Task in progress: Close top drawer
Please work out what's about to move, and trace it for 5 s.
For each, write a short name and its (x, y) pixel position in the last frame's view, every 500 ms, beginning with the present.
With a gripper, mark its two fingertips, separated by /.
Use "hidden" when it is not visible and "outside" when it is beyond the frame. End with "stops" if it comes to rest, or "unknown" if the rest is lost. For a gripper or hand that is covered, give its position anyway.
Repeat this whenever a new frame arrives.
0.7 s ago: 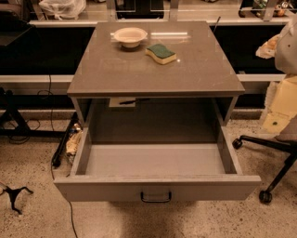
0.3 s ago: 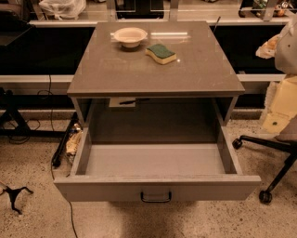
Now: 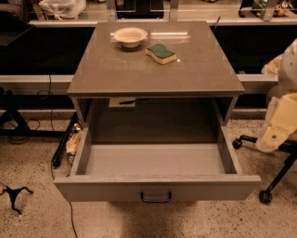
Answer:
gray drawer with black handle: (155, 142) (155, 142) (155, 142) (155, 142) (155, 142) (155, 142) (155, 139) (155, 135) (155, 130) (154, 118) (154, 104)
robot gripper: (262, 149)/(264, 71) (250, 177)/(248, 153) (244, 201)/(239, 193) (244, 212)/(238, 205) (247, 211)/(239, 204) (236, 213)/(230, 205) (226, 207)/(220, 199) (216, 197)/(211, 190) (207, 187)/(202, 180) (200, 181)/(196, 175) (185, 166)/(181, 160)

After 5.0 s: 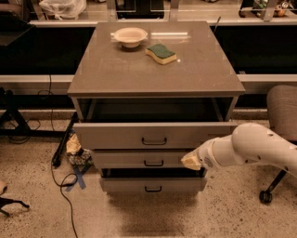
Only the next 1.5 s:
robot gripper: (185, 166)/(181, 160) (182, 156)/(179, 151) (180, 147)/(176, 141) (178, 140)/(174, 135)

